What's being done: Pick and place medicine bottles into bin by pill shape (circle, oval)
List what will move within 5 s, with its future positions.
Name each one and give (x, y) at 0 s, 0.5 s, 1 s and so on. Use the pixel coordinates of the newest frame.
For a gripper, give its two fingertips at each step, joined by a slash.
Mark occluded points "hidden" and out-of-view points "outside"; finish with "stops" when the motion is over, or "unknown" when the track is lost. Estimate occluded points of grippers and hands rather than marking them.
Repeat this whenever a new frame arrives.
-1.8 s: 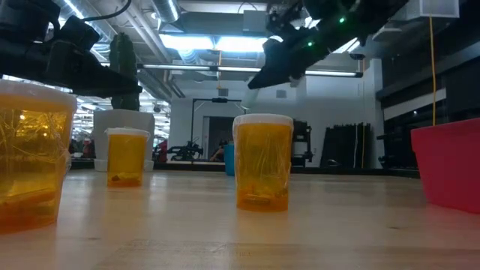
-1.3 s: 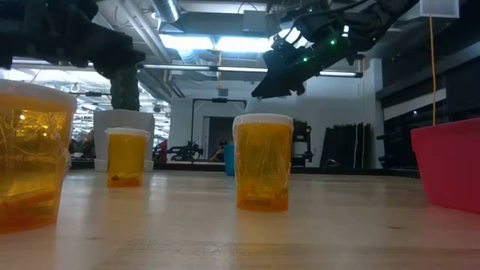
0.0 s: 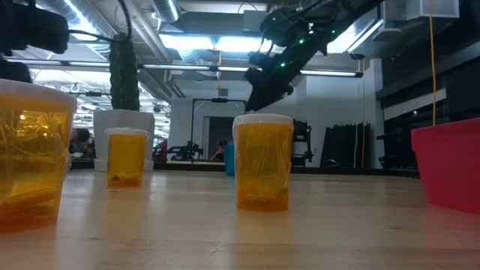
robot's left gripper: (3, 108)/outside outside outside outside (33, 164)/outside (71, 157)/(41, 163) (61, 162)/(27, 167) (30, 170)/outside outside outside outside
robot's right gripper: (248, 111)/(255, 111) (266, 99)/(272, 99) (283, 56)/(288, 60) (308, 6)/(310, 17) outside/(314, 7) outside outside/(323, 3) outside/(327, 7) outside/(326, 7) outside/(326, 15) outside/(325, 15)

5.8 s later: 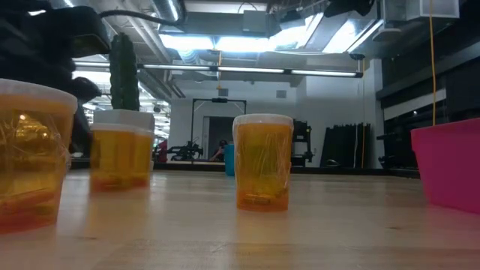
amber pill bottle with white cap: (17, 156) (17, 156) (17, 156) (17, 156) (17, 156) (17, 156) (17, 156) (17, 156) (17, 156) (17, 156) (44, 157)
amber pill bottle with white cap: (133, 157) (135, 157) (144, 157) (161, 157) (168, 159) (169, 159) (191, 160) hidden hidden hidden hidden
amber pill bottle with white cap: (112, 157) (145, 158) (191, 160) (214, 160) (220, 160) stops
robot's left gripper: (90, 143)/(90, 143) (123, 162)/(123, 162) (167, 159)/(167, 159) (189, 163)/(189, 163) (146, 121)/(146, 121) (118, 169)/(118, 169) (167, 170)/(167, 170) (215, 174)/(215, 174) (230, 166)/(230, 166) (131, 131)/(131, 131) outside

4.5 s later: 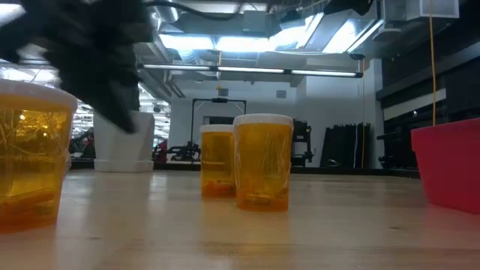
amber pill bottle with white cap: (17, 156) (44, 157) (88, 158) (198, 160) (259, 162) (287, 162) (304, 163) stops
amber pill bottle with white cap: (263, 162) (263, 162) (267, 162) (291, 163) (318, 163) (347, 164) (365, 165) stops
amber pill bottle with white cap: (221, 160) (221, 160) (221, 161) (221, 161) (230, 161) (245, 162) (253, 162) stops
robot's left gripper: (131, 131)/(131, 131) outside (39, 193)/(39, 193) (183, 180)/(183, 180) (231, 159)/(231, 159) (279, 173)/(279, 173) (207, 138)/(207, 138) (215, 166)/(215, 166) (260, 172)/(260, 172) (292, 155)/(292, 155) (264, 87)/(264, 87)

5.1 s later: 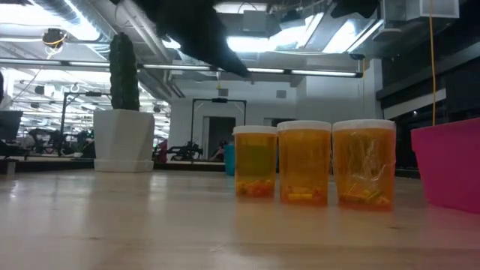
robot's left gripper: (245, 75)/(245, 75) (128, 67)/(128, 67) (126, 65)/(126, 65) (137, 81)/(137, 81) (130, 104)/(130, 104) (120, 99)/(120, 99) (123, 93)/(123, 93) stops
robot's right gripper: outside/(333, 16) (348, 13)/(342, 30) (345, 10)/(339, 28) (342, 7)/(337, 25) (342, 6)/(337, 25) (343, 8)/(338, 26) (343, 7)/(338, 26) (342, 6)/(336, 24) (333, 8)/(326, 32) (337, 55)/(321, 78) (344, 135)/(321, 139)

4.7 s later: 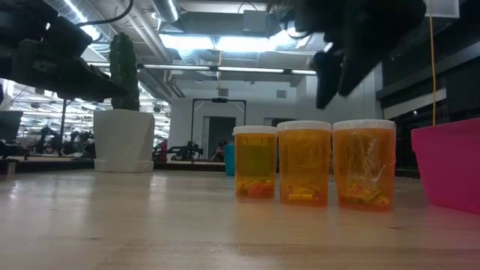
amber pill bottle with white cap: hidden hidden hidden hidden hidden (326, 126) (411, 56) (478, 38) hidden hidden hidden
robot's right gripper: (342, 98)/(321, 110) (340, 146)/(313, 147) (333, 135)/(295, 143) (317, 142)/(283, 146) (310, 143)/(287, 146) (331, 107)/(307, 116) (448, 7)/(408, 42) outside/(476, 45) outside/(474, 66) outside/(437, 35) outside

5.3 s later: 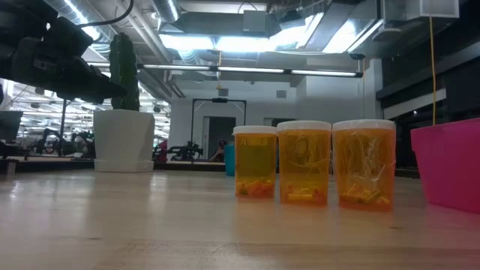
amber pill bottle with white cap: (304, 163) (304, 163) (304, 163) (303, 163) (298, 163) (292, 163) (292, 163) (292, 163) (290, 163) (283, 162) (283, 162)
amber pill bottle with white cap: (365, 165) (365, 165) (365, 165) (364, 165) (360, 170) (356, 177) (358, 177) (359, 178) (362, 166) (366, 107) (461, 53)
robot's right gripper: outside/(351, 1) (395, 7)/(358, 52) (395, 103)/(368, 116) (374, 112)/(355, 122) (379, 147)/(354, 146) (348, 143)/(342, 147) (344, 183)/(348, 179) (349, 186)/(349, 183) (350, 186)/(347, 184) (339, 94)/(329, 105) outside/(457, 55)

